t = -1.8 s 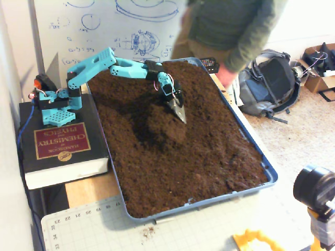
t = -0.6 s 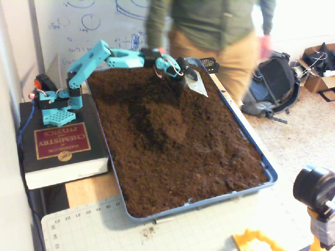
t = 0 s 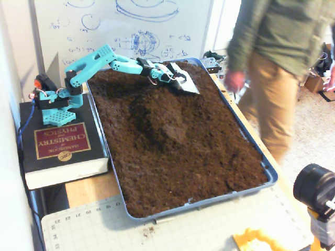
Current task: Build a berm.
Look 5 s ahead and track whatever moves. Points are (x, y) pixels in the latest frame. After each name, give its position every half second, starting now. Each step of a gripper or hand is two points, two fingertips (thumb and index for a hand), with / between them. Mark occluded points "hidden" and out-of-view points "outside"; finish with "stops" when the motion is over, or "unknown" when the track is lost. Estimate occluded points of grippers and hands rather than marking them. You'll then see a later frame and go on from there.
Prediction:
gripper with metal scoop blades: (199, 94)/(198, 92) (197, 96)/(196, 94) (190, 100)/(189, 97) (184, 103)/(183, 100) (185, 102)/(184, 99) (186, 101)/(186, 98) (187, 99)/(187, 97) (193, 91)/(192, 89) (187, 81)/(186, 79) (185, 84)/(183, 82) (178, 92)/(177, 89)
human hand on the left: (243, 87)/(236, 93) (332, 162)/(323, 167) outside outside outside outside outside outside outside outside outside

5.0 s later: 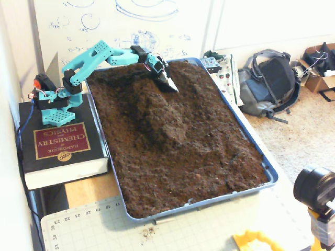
gripper with metal scoop blades: (178, 92)/(177, 89) (174, 95)/(173, 93) (167, 97)/(167, 94) (180, 97)/(180, 94) (209, 104)/(208, 101) (205, 132)/(204, 129) (197, 131)/(196, 129) (188, 132)/(187, 130) (177, 128)/(177, 125) (200, 106)/(200, 103) (171, 106)/(171, 103)

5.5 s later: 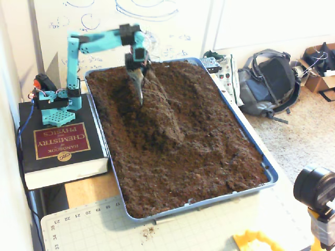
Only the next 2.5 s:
gripper with metal scoop blades: (141, 106)/(142, 103) (129, 109)/(130, 106) (114, 114)/(114, 111) stops

